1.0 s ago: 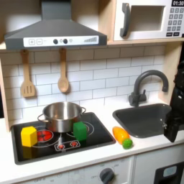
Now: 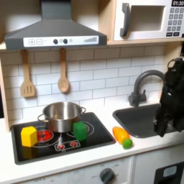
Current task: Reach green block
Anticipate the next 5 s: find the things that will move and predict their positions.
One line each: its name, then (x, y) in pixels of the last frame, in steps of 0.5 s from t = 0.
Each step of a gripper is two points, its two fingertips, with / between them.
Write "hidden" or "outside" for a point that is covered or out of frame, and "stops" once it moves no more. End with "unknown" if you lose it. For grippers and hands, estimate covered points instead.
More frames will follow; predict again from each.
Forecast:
gripper: (161, 135)/(176, 130) (147, 130)/(162, 125) (133, 125)/(147, 120) (116, 120)/(131, 116) (102, 117)/(117, 113) (92, 116)/(106, 112) (84, 115)/(98, 112) (79, 116)/(93, 112) (75, 119)/(89, 115) (73, 124)/(87, 119) (73, 125)/(86, 121)

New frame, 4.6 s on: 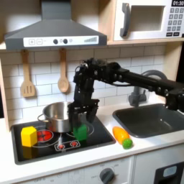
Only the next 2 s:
gripper: (73, 124)/(86, 120) (73, 126)/(86, 122) (73, 129)/(86, 125) (72, 133)/(86, 129) (72, 135)/(85, 131)

